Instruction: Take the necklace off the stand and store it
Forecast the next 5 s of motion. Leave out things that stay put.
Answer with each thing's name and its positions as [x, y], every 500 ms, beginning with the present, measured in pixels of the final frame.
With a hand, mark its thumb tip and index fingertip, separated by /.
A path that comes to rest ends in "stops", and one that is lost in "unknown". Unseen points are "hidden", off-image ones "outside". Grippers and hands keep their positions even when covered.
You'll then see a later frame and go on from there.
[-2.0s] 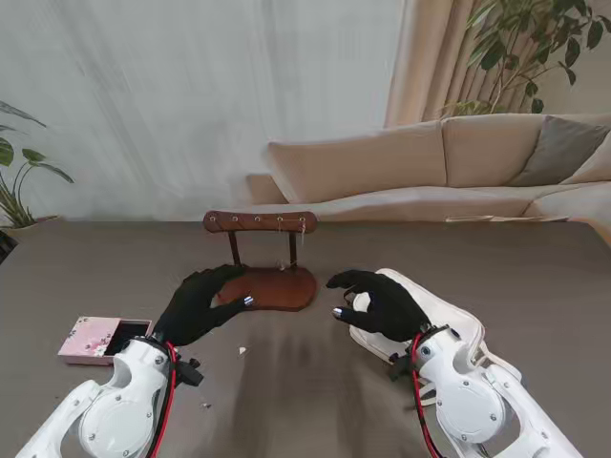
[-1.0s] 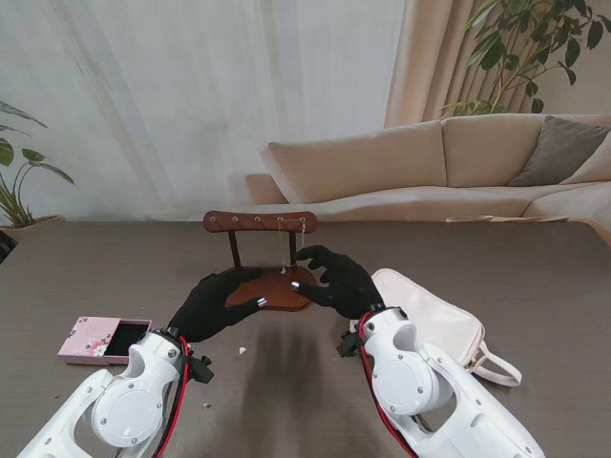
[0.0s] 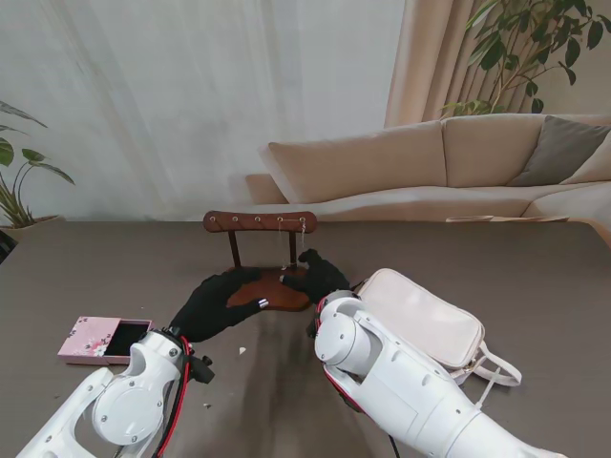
left hand: [266, 302]/[262, 274] [270, 305]/[266, 276] [271, 305]/[269, 277] [272, 307]/[271, 278] [275, 308]/[274, 281] [277, 309]/[277, 283] stops
right hand: [282, 279]/[299, 258] [283, 271]/[306, 250] [284, 263]/[306, 241] [289, 257]/[303, 240] [293, 255]/[302, 244] [294, 253]/[302, 244] [297, 248]/[305, 242] [299, 241]/[306, 236] [301, 234]/[306, 230] [303, 225]/[308, 221] [302, 216]/[307, 213]

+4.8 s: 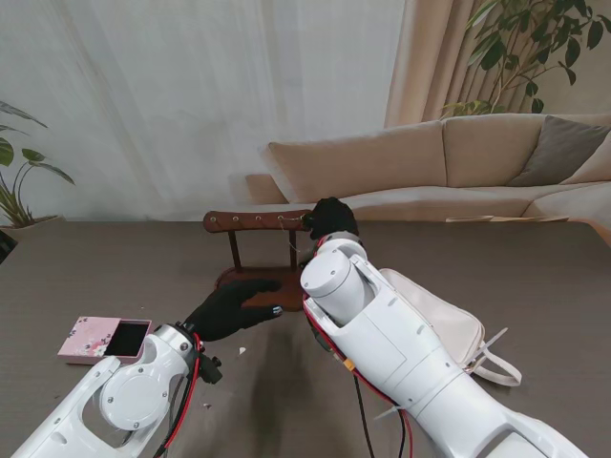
thin silver necklace: [295, 235] [293, 233] [288, 228] [284, 225] [277, 226] [283, 232] [299, 244] [310, 272] [319, 293] [326, 305] [321, 312]
left hand: [281, 310]/[281, 285] [281, 311]/[281, 285] [279, 311]/[279, 284] [277, 311]/[277, 284] [278, 311]/[279, 285] [280, 310]/[280, 287] [278, 311]/[276, 287] [256, 319]/[256, 291] [215, 334]/[217, 300] [156, 367]/[163, 313] [118, 380]/[128, 319]
right hand: [304, 219]/[308, 216] [300, 211]/[305, 207] [288, 205]/[293, 201] [277, 203]/[281, 199] [266, 200]/[271, 196] [270, 203]/[276, 200] [290, 216]/[297, 211] [306, 243]/[312, 238] [315, 269]/[319, 261] [321, 283]/[324, 277] [320, 289]/[322, 282]

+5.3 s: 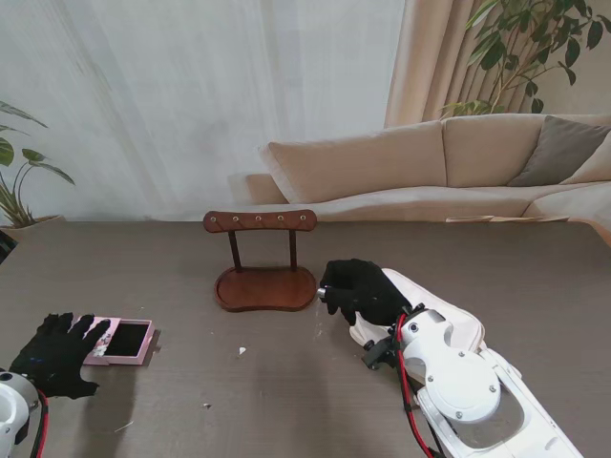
pink floral jewelry box: [105, 341] [105, 341] [106, 340] [107, 337] [108, 340] [109, 337] [110, 336] [111, 338] [115, 340] [129, 346] [142, 354]
left hand: [97, 386]/[109, 323] [99, 371]/[113, 314] [96, 367]/[116, 311] [101, 363]/[119, 309] [100, 363]/[120, 308] [100, 362]/[121, 305] [99, 365]/[121, 307] [99, 365]/[119, 311] [100, 365]/[124, 312] [117, 375]/[133, 318] [131, 386]/[142, 327]
right hand: [319, 292]/[322, 285] [315, 297]/[318, 289] [314, 299]/[317, 291] [315, 300]/[317, 293] [314, 302]/[316, 294] [313, 303]/[316, 296] [315, 304]/[317, 296] stops

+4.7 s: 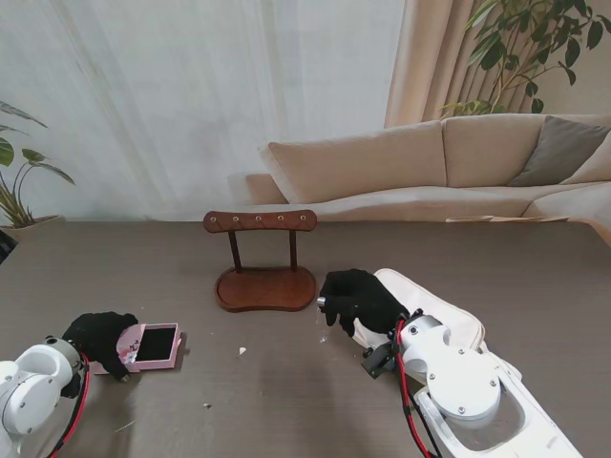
thin silver necklace: [320, 323] [319, 323] [307, 313] [286, 306] [265, 309] [261, 317] [266, 319] [267, 319] [268, 318] [270, 316] [273, 312]
pink floral jewelry box: [135, 348] [148, 360] [175, 350] [210, 335] [236, 325] [249, 320] [252, 317] [253, 311] [254, 309] [255, 307] [259, 303]
left hand: [125, 379]/[137, 322] [136, 392]/[145, 332] [155, 383]/[168, 322] [182, 366]/[199, 305] [205, 352]/[224, 292] [216, 348]/[237, 287] [221, 345]/[242, 283] [221, 339]/[242, 278] [221, 338]/[241, 276] [223, 336]/[243, 274] [227, 333]/[246, 270]
right hand: [319, 302]/[321, 294] [317, 300]/[319, 292] [304, 292]/[307, 286] [281, 285]/[285, 279] [256, 282]/[261, 276] [249, 286]/[255, 281] [257, 291]/[259, 283] [262, 297]/[263, 283] [287, 277]/[287, 265] [316, 292]/[314, 281] [308, 317]/[305, 300]

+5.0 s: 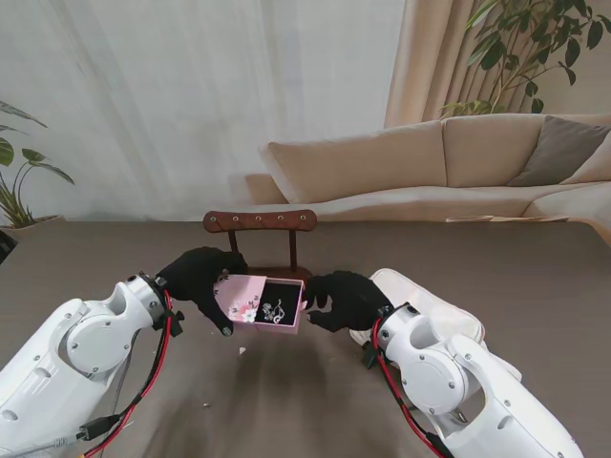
pink floral jewelry box: [259, 303] [251, 299] [250, 297] [251, 297] [250, 298] [251, 300] [251, 301] [250, 304] [249, 305] stops
left hand: [227, 333]/[246, 270] [234, 329]/[251, 267] [238, 328]/[255, 266] [239, 329]/[255, 266] [238, 330]/[254, 267] [239, 332]/[255, 268] [241, 333]/[255, 269] [239, 335]/[254, 272] [238, 336]/[252, 273] stops
right hand: [308, 317]/[305, 300] [282, 322]/[280, 307] [274, 323]/[272, 309] [286, 316]/[280, 300] [318, 308]/[316, 285] [357, 315]/[358, 280] [380, 329]/[383, 283] [382, 341]/[386, 287] [385, 338]/[380, 290] [385, 330]/[374, 293] [376, 324]/[363, 296]

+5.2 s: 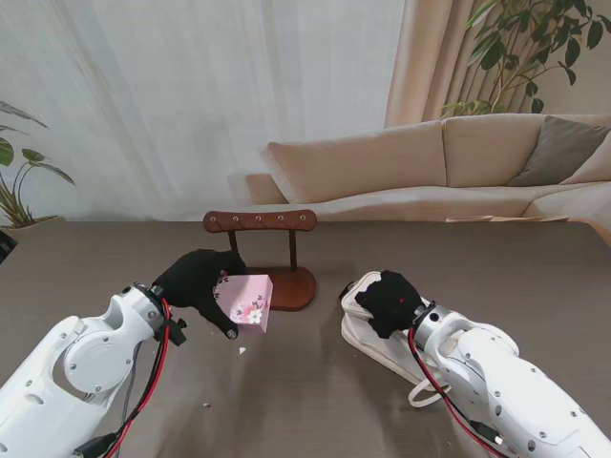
pink floral jewelry box: [243, 302] [237, 302] [234, 301] [225, 305] [222, 306] stops
cream zippered handbag: [410, 332] [385, 340] [352, 357] [310, 368] [300, 374] [301, 375] [303, 374] [304, 372] [304, 368] [303, 363] [306, 357]
left hand: [232, 336]/[244, 271] [228, 337]/[239, 269] [226, 336]/[235, 268] [218, 341]/[227, 274] [214, 342]/[224, 275] [213, 342]/[222, 275] stops
right hand: [370, 323]/[357, 298] [349, 328]/[337, 303] [315, 351]/[302, 327] [273, 366]/[258, 342] [267, 377]/[246, 348] [282, 387]/[259, 348] [290, 377]/[277, 349] [290, 356]/[274, 334] [292, 332]/[276, 311] [295, 316]/[279, 295] [296, 310]/[284, 288]

